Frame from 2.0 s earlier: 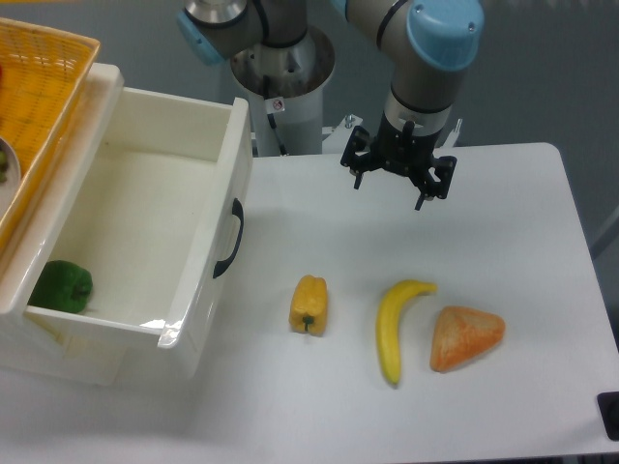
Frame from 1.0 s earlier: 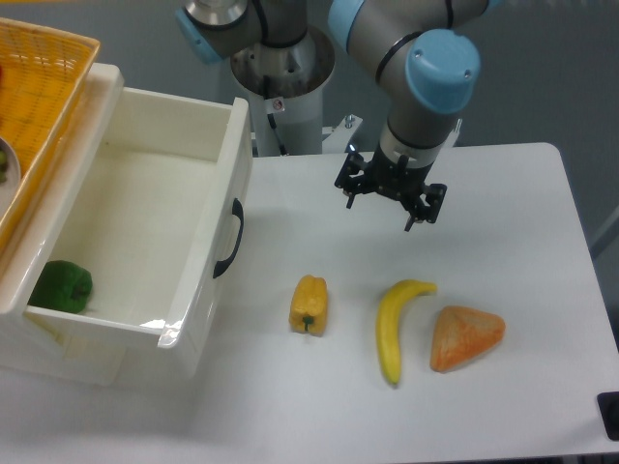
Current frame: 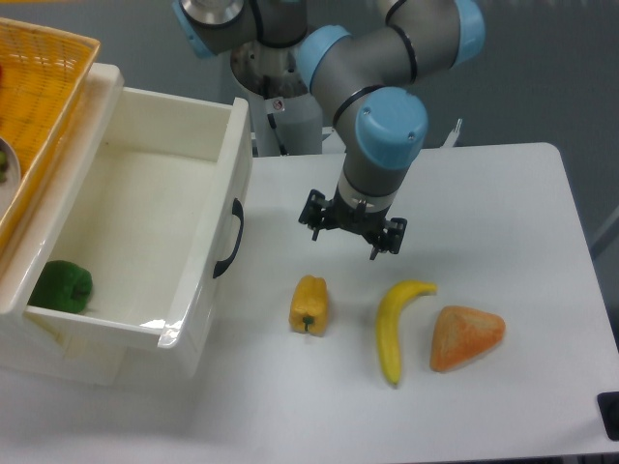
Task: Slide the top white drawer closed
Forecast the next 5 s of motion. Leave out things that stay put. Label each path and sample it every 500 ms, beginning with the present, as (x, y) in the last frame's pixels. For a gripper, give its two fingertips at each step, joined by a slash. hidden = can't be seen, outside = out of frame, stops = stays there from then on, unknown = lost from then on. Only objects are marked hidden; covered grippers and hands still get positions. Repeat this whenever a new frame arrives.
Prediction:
white drawer with black handle: (137, 227) (137, 227) (137, 227) (137, 227) (137, 227) (137, 227) (135, 227) (130, 227) (122, 228) (109, 227) (94, 223)
green bell pepper: (61, 286) (61, 286) (61, 286) (61, 286) (61, 286) (61, 286) (60, 286) (55, 285) (46, 285) (34, 283) (20, 280)
gripper: (369, 255)/(316, 236) (354, 264)/(300, 251) (341, 273)/(289, 259) (326, 278)/(275, 263) (317, 281)/(267, 264) (312, 282)/(261, 265) (307, 282)/(256, 265) (302, 282)/(251, 265) (294, 284)/(243, 266) (281, 287)/(230, 266) (263, 286)/(212, 264)

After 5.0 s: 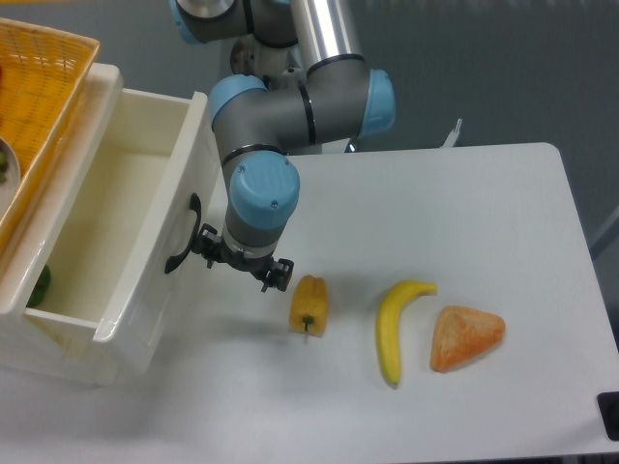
white drawer with black handle: (94, 223) (75, 218) (64, 216) (52, 213) (41, 211) (34, 209) stops
gripper: (263, 286)/(212, 264) (245, 282)/(194, 260) (230, 281)/(180, 258) (215, 278)/(166, 253) (206, 278)/(158, 251) (199, 276)/(151, 248) (199, 275)/(151, 248) (194, 275)/(146, 247) (209, 278)/(161, 251) (268, 290)/(218, 263) (350, 279)/(299, 255)

